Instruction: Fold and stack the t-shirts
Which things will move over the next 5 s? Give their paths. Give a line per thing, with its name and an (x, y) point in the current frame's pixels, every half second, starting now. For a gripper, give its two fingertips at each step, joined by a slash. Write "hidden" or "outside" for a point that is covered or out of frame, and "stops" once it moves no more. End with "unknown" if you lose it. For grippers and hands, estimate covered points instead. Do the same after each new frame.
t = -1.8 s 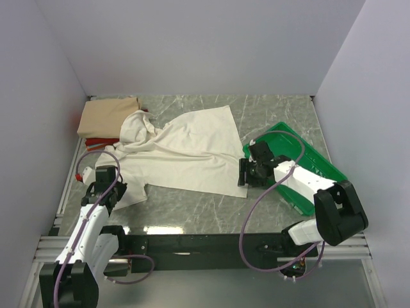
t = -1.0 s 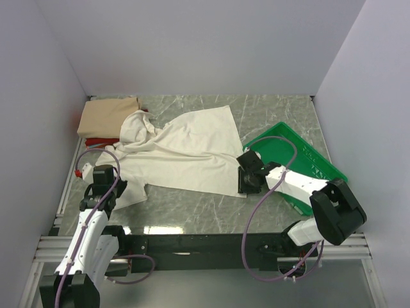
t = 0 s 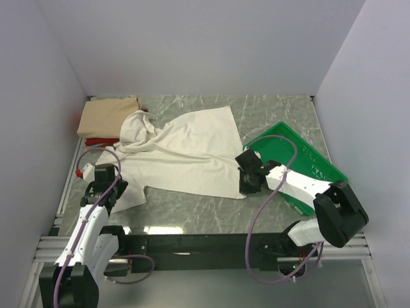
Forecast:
robot's left gripper: (120, 187)/(123, 183) (120, 193)/(123, 188) (121, 203)/(125, 197) (121, 187)/(125, 182) (112, 181)/(115, 177) (117, 209)/(121, 204) (119, 213)/(124, 207) (125, 217)/(133, 211) (130, 216)/(141, 210) (140, 220)/(149, 216) (148, 220)/(148, 220)
robot's right gripper: (243, 192)/(243, 192) (253, 176)/(253, 176) (260, 171)/(260, 171) (261, 173)/(261, 173) (261, 170)/(261, 170) (260, 168)/(260, 168) (261, 168)/(261, 168) (260, 165)/(260, 165) (260, 163)/(260, 163) stops

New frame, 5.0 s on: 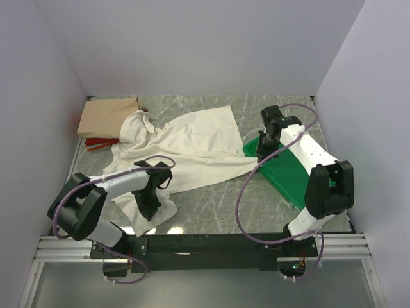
white t-shirt: (173, 161) (172, 161) (176, 156) (178, 151) (179, 150) (179, 150) (179, 150) (179, 151) (178, 152) (176, 159) (176, 168)
robot's left gripper: (148, 220)/(149, 220) (143, 217)/(145, 216) (136, 200)/(137, 200) (136, 159)/(138, 158) (125, 173)/(136, 165) (116, 189)/(124, 179) (113, 186)/(119, 178) (116, 180)/(116, 180) (114, 178)/(114, 178) (106, 191)/(106, 191) (103, 189)/(103, 189)
robot's right gripper: (260, 161)/(260, 161) (260, 157)/(260, 157) (257, 158)/(257, 158) (250, 163)/(250, 163) (250, 163)/(250, 163) (250, 163)/(250, 163) (250, 163)/(250, 163) (250, 162)/(250, 162) (253, 164)/(253, 164) (255, 183)/(255, 183) (257, 203)/(257, 203)

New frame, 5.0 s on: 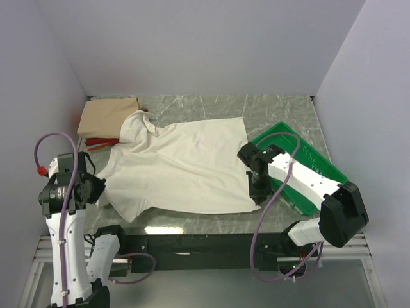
white t-shirt: (176, 169) (176, 166) (177, 159) (179, 157) (179, 157) (179, 157) (179, 157) (179, 157) (178, 161) (177, 166) (177, 167)
robot's left gripper: (102, 188)/(102, 188) (105, 179)/(105, 179) (110, 151)/(110, 151) (122, 137)/(122, 137) (125, 133)/(125, 133) (109, 138)/(123, 130) (103, 175)/(114, 162) (118, 183)/(126, 170) (111, 194)/(120, 177) (105, 198)/(113, 180) (121, 173)/(130, 158)
robot's right gripper: (257, 204)/(257, 204) (255, 200)/(255, 200) (253, 176)/(253, 176) (253, 170)/(253, 170) (253, 170)/(253, 170) (245, 154)/(256, 155) (234, 168)/(244, 168) (224, 171)/(232, 170) (225, 182)/(232, 181) (228, 196)/(236, 195) (221, 176)/(229, 175)

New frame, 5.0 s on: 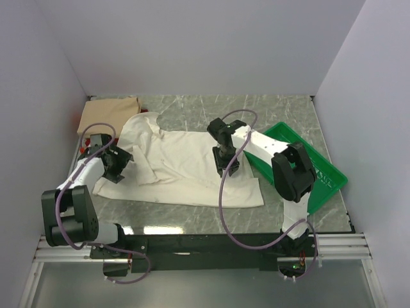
white t-shirt: (177, 167) (177, 167) (175, 176) (173, 183) (171, 188) stops
robot's left gripper: (123, 176)/(132, 160) (127, 175)/(134, 160) (117, 189)/(122, 171) (108, 204)/(113, 184) (107, 188)/(117, 171) (120, 203)/(131, 190) (124, 208)/(131, 200) (129, 209)/(136, 203) (133, 209)/(134, 207) (137, 199)/(137, 199) (150, 183)/(150, 183)
robot's right gripper: (221, 176)/(229, 175) (223, 182)/(231, 181) (222, 189)/(230, 187) (221, 206)/(229, 204) (212, 187)/(221, 184) (223, 181)/(232, 180) (226, 178)/(235, 178) stops

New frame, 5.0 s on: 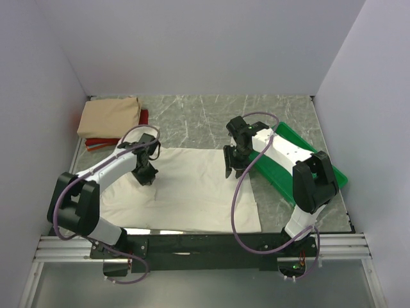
robot's left gripper: (150, 184)/(150, 184) (156, 179)/(159, 178) (136, 170)/(148, 159) (127, 179)/(136, 165) (131, 184)/(140, 170) (124, 195)/(130, 178) (118, 198)/(124, 181) (113, 161)/(122, 145) (139, 133)/(151, 122) (151, 130)/(164, 121) (153, 129)/(165, 123)
robot's right gripper: (227, 177)/(236, 177) (227, 177)/(236, 177) (228, 177)/(237, 177) (229, 180)/(237, 180) (227, 184)/(235, 184) (228, 194)/(236, 193) (227, 195)/(235, 193) (233, 162)/(242, 161) (238, 158)/(247, 158) (239, 160)/(248, 160) (243, 161)/(246, 161)

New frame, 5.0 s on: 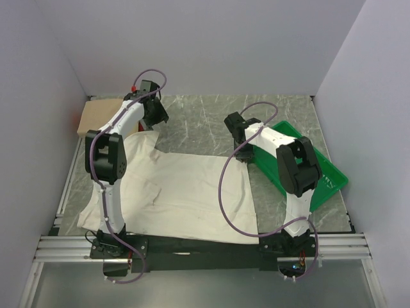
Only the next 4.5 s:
white t-shirt: (167, 194) (167, 194) (167, 194) (167, 194) (167, 194) (167, 193) (168, 194) (170, 197) (170, 202) (169, 205)
robot's left gripper: (153, 129)/(165, 123) (150, 134)/(163, 129) (153, 139)/(163, 135) (156, 136)/(158, 136) (155, 135)/(155, 135) (141, 126)/(141, 126) (124, 136)/(124, 136) (113, 152)/(113, 152) (104, 165)/(104, 165) (102, 176)/(102, 176)
robot's right gripper: (244, 161)/(246, 161) (244, 163)/(246, 163) (244, 164)/(246, 164) (244, 166)/(246, 166) (245, 165)/(245, 165) (245, 161)/(245, 161) (246, 163)/(246, 163) (247, 169)/(247, 169) (252, 177)/(252, 177) (253, 185)/(253, 185)

